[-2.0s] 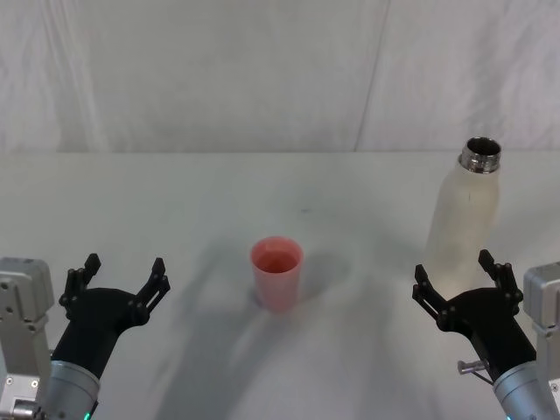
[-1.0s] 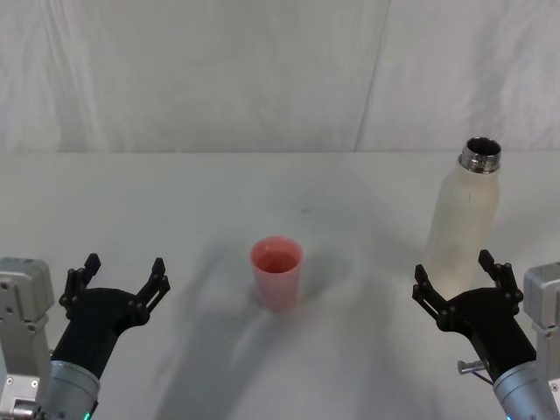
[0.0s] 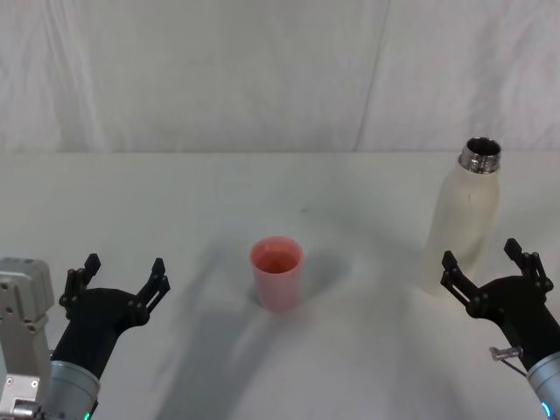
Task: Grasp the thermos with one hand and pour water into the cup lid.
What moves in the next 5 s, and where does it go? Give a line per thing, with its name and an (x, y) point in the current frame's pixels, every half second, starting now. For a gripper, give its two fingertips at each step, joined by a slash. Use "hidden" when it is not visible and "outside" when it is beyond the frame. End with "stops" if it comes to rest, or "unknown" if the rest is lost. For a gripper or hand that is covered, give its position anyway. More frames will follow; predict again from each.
white thermos bottle: (463, 220) (463, 220) (463, 220) (463, 220) (463, 220) (464, 220) (464, 220) (465, 220) (462, 209) (452, 187) (431, 174)
robot's right gripper: (448, 253)/(506, 243) (445, 246)/(501, 238) (441, 239)/(496, 230) (437, 230)/(490, 221) (436, 221)/(488, 213) (433, 215)/(484, 206) (432, 213)/(483, 205) (433, 213)/(483, 205) (433, 205)/(484, 194) (419, 186)/(470, 162) (398, 179)/(446, 142)

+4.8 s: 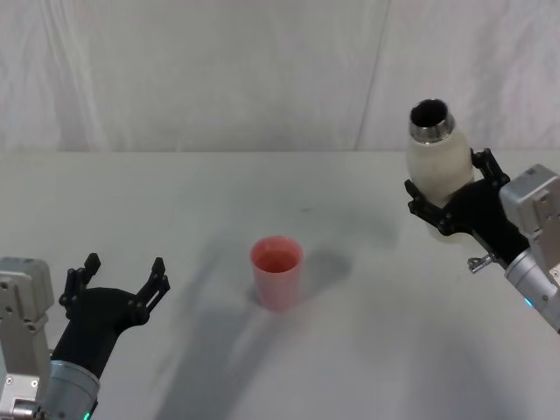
white thermos bottle: (442, 171) (414, 177) (388, 183) (382, 184) (382, 184) (372, 183) (362, 183) (357, 187) (353, 192) (356, 200) (360, 205)
robot's right gripper: (407, 181)/(456, 147) (378, 186)/(421, 143) (363, 203)/(397, 157) (354, 203)/(385, 156) (354, 204)/(385, 157) (348, 203)/(377, 155) (336, 205)/(357, 155) (333, 209)/(349, 160) (331, 212)/(342, 164) (334, 221)/(343, 173) (339, 228)/(346, 180)

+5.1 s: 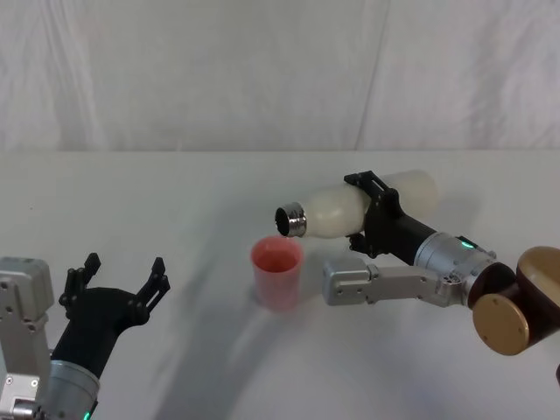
white thermos bottle: (361, 206) (365, 207) (363, 204) (362, 200) (360, 197) (359, 193) (358, 190) (359, 186) (360, 184) stops
robot's right gripper: (339, 228)/(347, 180) (345, 229)/(349, 182) (346, 229)/(349, 182) (344, 225)/(346, 178) (342, 221)/(343, 174) (342, 216)/(342, 170) (339, 214)/(339, 167) (340, 211)/(339, 164) (340, 209)/(340, 162) (339, 210)/(341, 163) (342, 204)/(358, 155)

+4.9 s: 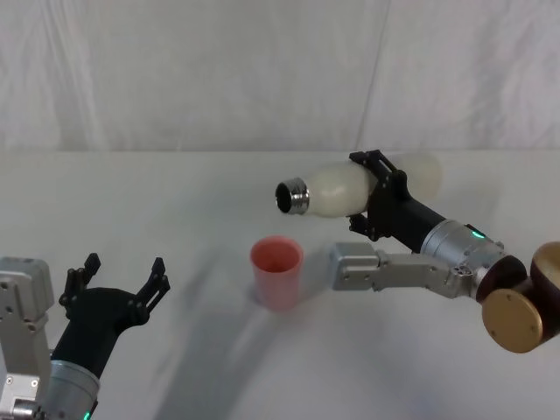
white thermos bottle: (361, 186) (374, 172) (388, 158) (397, 153) (404, 150) (418, 160) (431, 170) (441, 186) (456, 199) (458, 210) (459, 214)
robot's right gripper: (339, 207)/(352, 158) (346, 185)/(377, 137) (353, 166)/(394, 123) (371, 162)/(417, 127) (371, 161)/(418, 125) (389, 163)/(438, 134) (402, 170)/(453, 145) (408, 188)/(458, 167) (424, 197)/(474, 182) (426, 206)/(477, 193) (429, 209)/(479, 198)

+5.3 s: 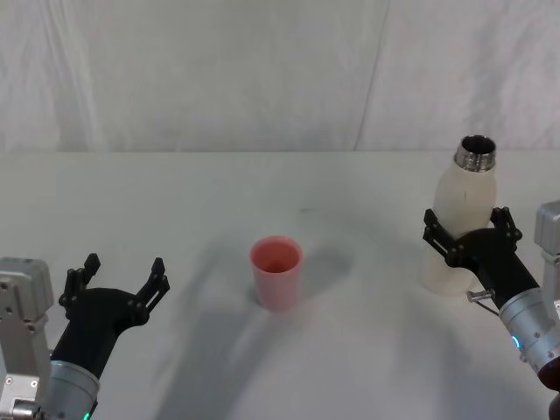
robot's right gripper: (429, 211)/(480, 201) (434, 211)/(484, 202) (435, 211)/(485, 202) (434, 212)/(484, 202) (433, 213)/(485, 203) (433, 212)/(485, 202) (432, 211)/(485, 201) (433, 213)/(487, 202) (436, 208)/(490, 197) (440, 198)/(495, 187) (439, 199)/(493, 189)

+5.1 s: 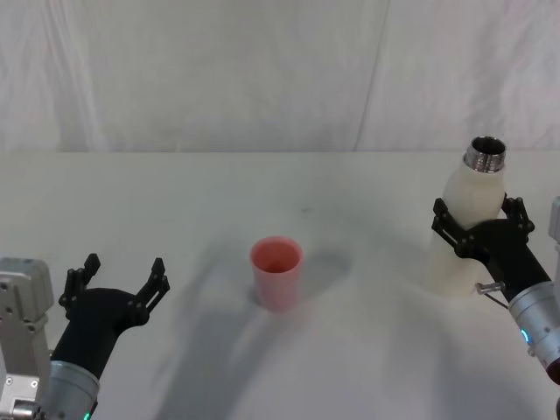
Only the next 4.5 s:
white thermos bottle: (467, 219) (464, 221) (461, 223) (458, 225) stops
robot's right gripper: (438, 201)/(493, 191) (433, 209)/(487, 199) (430, 218)/(484, 208) (429, 222)/(482, 213) (428, 228)/(482, 218) (433, 236)/(488, 226) (434, 241)/(490, 231) (441, 253)/(498, 243) (427, 265)/(484, 252) (411, 266)/(468, 253)

